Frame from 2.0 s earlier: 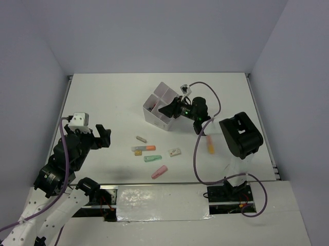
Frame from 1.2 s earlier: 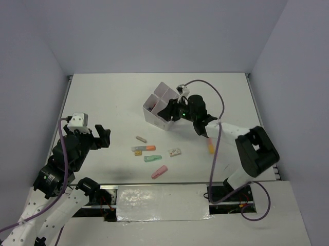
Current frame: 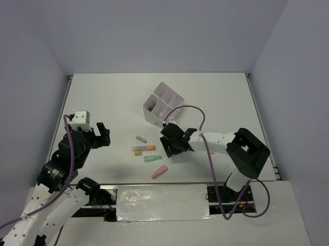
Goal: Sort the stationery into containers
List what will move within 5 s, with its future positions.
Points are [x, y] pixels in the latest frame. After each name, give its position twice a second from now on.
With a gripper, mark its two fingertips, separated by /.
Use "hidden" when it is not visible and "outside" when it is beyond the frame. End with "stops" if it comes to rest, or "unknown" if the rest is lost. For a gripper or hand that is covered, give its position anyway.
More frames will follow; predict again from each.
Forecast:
peach highlighter with yellow-orange cap: [210, 144] [210, 144] [210, 144] [210, 144] [210, 144] [210, 144] [210, 144] [210, 144] [203, 139] [185, 109] [165, 74]
robot's right gripper: [169, 154]/[180, 149] [166, 151]/[174, 146] [162, 124]/[168, 116] [164, 120]/[168, 112] [163, 119]/[168, 109] [166, 114]/[178, 103] [189, 127]/[206, 124] [200, 137]/[214, 137] [204, 141]/[208, 141] [177, 91]/[181, 91] [161, 74]/[165, 74]

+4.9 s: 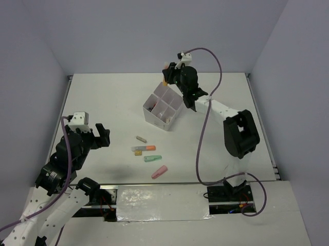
peach highlighter with yellow-orange cap: [166, 74] [163, 74] [162, 78] [161, 89] [161, 92] stops
grey highlighter with orange cap: [143, 148] [143, 148] [143, 148] [143, 148] [143, 148] [143, 148] [143, 148] [143, 148] [143, 146] [147, 125] [152, 99]
robot's left gripper: [89, 130]/[108, 129] [89, 130]/[109, 130] [89, 129]/[109, 129] [90, 129]/[109, 129] [90, 129]/[109, 129] [77, 133]/[97, 128] [80, 131]/[100, 128] [82, 130]/[102, 128] stops
robot's right gripper: [163, 71]/[167, 70] [160, 71]/[163, 70] [159, 74]/[163, 73] [157, 80]/[165, 79] [152, 85]/[167, 82] [143, 131]/[151, 117] [146, 152]/[150, 142] [147, 151]/[149, 143] [147, 151]/[148, 147] [146, 149]/[147, 144] [149, 110]/[152, 106]

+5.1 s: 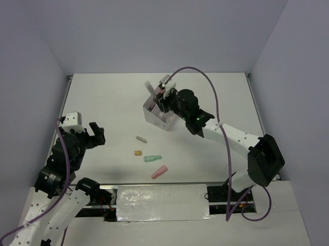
grey highlighter with orange cap: [153, 93] [161, 77] [158, 77] [159, 80] [160, 80] [154, 85] [146, 91] [142, 91] [142, 91] [142, 91] hidden
robot's left gripper: [82, 130]/[102, 128] [83, 130]/[102, 128] [83, 130]/[103, 128] [84, 129]/[103, 127] [84, 129]/[103, 128] [83, 129]/[103, 127] [83, 129]/[103, 127] [89, 127]/[108, 122] [111, 97]/[126, 88] [128, 93]/[141, 86] [133, 92]/[143, 86]
robot's right gripper: [154, 98]/[158, 96] [158, 85]/[162, 84] [157, 80]/[161, 79] [158, 85]/[161, 84] [158, 84]/[162, 83] [157, 84]/[162, 83] [158, 83]/[163, 82] [160, 71]/[172, 68] [193, 90]/[212, 91] [190, 110]/[207, 109] [186, 115]/[202, 112]

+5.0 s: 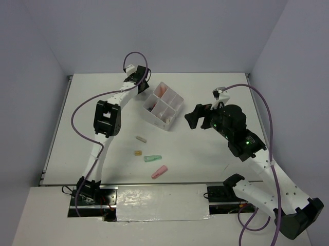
grey highlighter with orange cap: hidden hidden hidden [145, 105] [147, 103] [163, 85] [163, 82] [163, 91] hidden [163, 91] [163, 91]
robot's left gripper: [134, 92]/[142, 87] [127, 99]/[131, 97] [121, 74]/[125, 76] [145, 100]/[148, 104] [140, 96]/[150, 108] [115, 105]/[131, 108] [114, 129]/[130, 136] [113, 128]/[128, 133] [84, 129]/[103, 124] [84, 129]/[102, 124] [87, 128]/[106, 124]
robot's right gripper: [185, 115]/[201, 112] [181, 117]/[195, 112] [162, 107]/[172, 102] [142, 99]/[151, 91] [139, 97]/[141, 95] [158, 80]/[161, 78] [158, 74]/[161, 72] [153, 80]/[162, 75] [141, 95]/[152, 85] [137, 135]/[142, 127] [140, 141]/[143, 138]

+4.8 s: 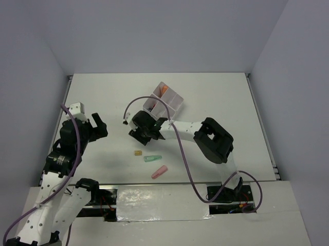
robot's left gripper: [86, 128]/[104, 124] [87, 128]/[106, 124] [87, 128]/[106, 124] [90, 127]/[108, 124] [90, 127]/[108, 124] [90, 127]/[108, 124] [78, 131]/[97, 124] [70, 134]/[88, 125] [77, 130]/[96, 123] [79, 128]/[98, 122] [80, 128]/[98, 122]
robot's right gripper: [140, 142]/[145, 135] [140, 140]/[140, 140] [169, 85]/[170, 85] [179, 86]/[180, 87] [169, 91]/[170, 91] [165, 90]/[172, 92] [134, 120]/[142, 114] [128, 157]/[130, 147] [134, 157]/[136, 147] [135, 153]/[136, 150] [131, 134]/[132, 130]

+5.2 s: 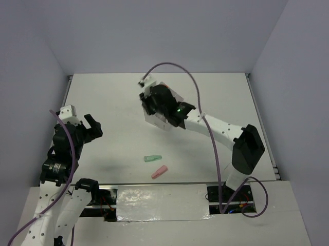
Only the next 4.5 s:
translucent green highlighter: [153, 158] [153, 158] [153, 158] [153, 158] [153, 158] [153, 158] [153, 158] [153, 158] hidden [171, 96]
robot's right gripper: [144, 105]/[147, 103] [173, 81]/[177, 82] [172, 88]/[175, 89] [167, 89]/[175, 91] [150, 112]/[168, 112] [142, 146]/[158, 138] [148, 162]/[153, 146] [151, 165]/[153, 155] [148, 157]/[149, 153] [161, 108]/[165, 105]

